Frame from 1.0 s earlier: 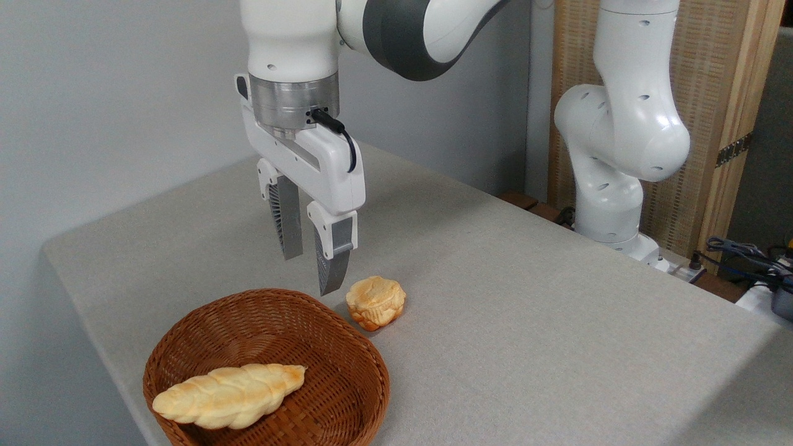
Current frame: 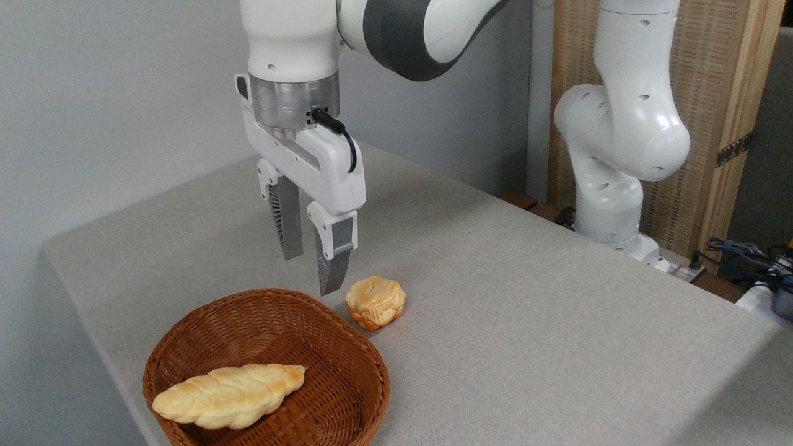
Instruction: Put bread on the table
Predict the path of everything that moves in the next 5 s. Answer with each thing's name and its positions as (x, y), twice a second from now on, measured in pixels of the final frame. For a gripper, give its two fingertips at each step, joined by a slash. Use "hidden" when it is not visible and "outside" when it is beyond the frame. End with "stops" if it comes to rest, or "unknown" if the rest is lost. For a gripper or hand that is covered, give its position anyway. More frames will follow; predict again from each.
long braided bread loaf: (228, 396) (228, 396) (228, 396) (228, 396) (228, 396) (226, 394) (219, 382) (217, 377) (214, 372) (267, 289) (328, 248)
robot gripper: (292, 256)/(330, 292) (292, 256)/(330, 292) (292, 256)/(330, 292) (260, 302)/(295, 340) (227, 347)/(260, 388) (216, 382)/(248, 424) (212, 372)/(242, 411) (212, 370)/(235, 401) (213, 368)/(228, 390) (266, 285)/(283, 306) (326, 246)/(344, 264)

